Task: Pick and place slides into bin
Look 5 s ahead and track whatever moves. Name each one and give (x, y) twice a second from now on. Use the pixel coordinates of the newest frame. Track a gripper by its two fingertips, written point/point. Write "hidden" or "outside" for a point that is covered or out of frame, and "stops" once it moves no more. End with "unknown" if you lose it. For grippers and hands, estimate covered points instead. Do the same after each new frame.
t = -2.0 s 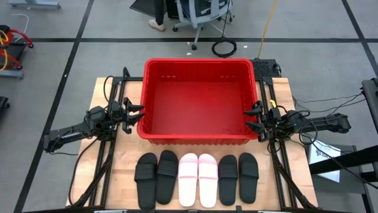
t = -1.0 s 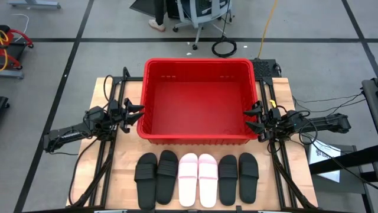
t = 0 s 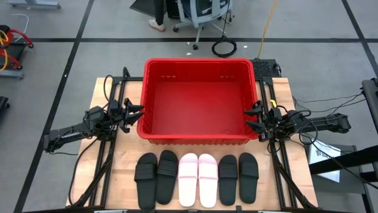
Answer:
left gripper: (145, 106)/(145, 113) (144, 105)/(143, 112) (139, 104)/(136, 111) (129, 104)/(126, 112) (136, 106)/(132, 114) (135, 118)/(128, 128) (134, 124)/(127, 134) (135, 125)/(127, 136) (140, 123)/(135, 133) (143, 122)/(139, 132) (146, 122)/(142, 132)
right gripper: (244, 112)/(246, 121) (244, 112)/(246, 121) (253, 112)/(257, 122) (259, 118)/(265, 127) (262, 126)/(270, 140) (259, 145)/(268, 158) (253, 159)/(259, 174) (248, 167)/(251, 184) (250, 176)/(248, 193) (250, 176)/(248, 192) (249, 174)/(248, 189)

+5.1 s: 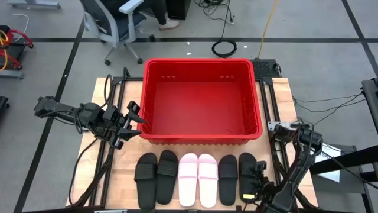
black slide sandal: (249, 177) (249, 176) (249, 177) (255, 176) (245, 176) (236, 176) (226, 176) (221, 124) (225, 92) (226, 88) (229, 90)
left gripper: (146, 122)/(142, 132) (146, 122)/(142, 132) (146, 122)/(142, 132) (146, 122)/(142, 132) (146, 122)/(142, 132) (146, 122)/(142, 132) (146, 122)/(142, 132) (147, 120)/(143, 131) (147, 112)/(146, 122) (149, 98)/(149, 107) (150, 86)/(151, 93)
right gripper: (249, 174)/(248, 189) (248, 172)/(249, 185) (248, 175)/(249, 180) (253, 173)/(253, 178) (244, 172)/(244, 177) (234, 171)/(234, 175) (225, 170)/(225, 174) (222, 121)/(223, 125) (224, 94)/(225, 98) (224, 88)/(224, 92) (225, 86)/(225, 90)

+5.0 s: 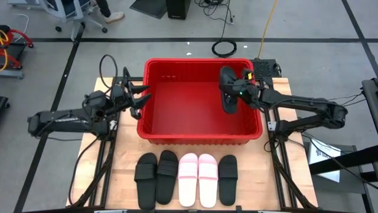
black slide sandal: (229, 90) (233, 94) (232, 96) (232, 97) stops
left gripper: (150, 86)/(151, 93) (148, 78)/(150, 85) stops
right gripper: (225, 86)/(225, 90) (230, 90)/(230, 93) (229, 91)/(229, 95) (230, 92)/(230, 96) (230, 92)/(230, 96) (231, 92)/(231, 96) (232, 92)/(232, 97) (233, 90)/(232, 100) (233, 88)/(232, 103) stops

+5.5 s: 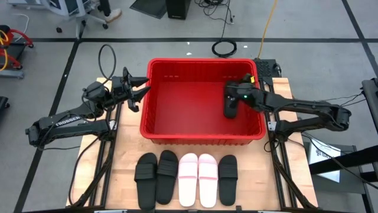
right gripper: (231, 86)/(230, 103) (226, 92)/(225, 109) (228, 131)/(237, 143) (228, 159)/(236, 172) (230, 165)/(235, 181) (229, 168)/(233, 184) (229, 171)/(230, 186) (229, 174)/(229, 186) (229, 176)/(229, 183) (231, 175)/(231, 181) (232, 175)/(232, 180)

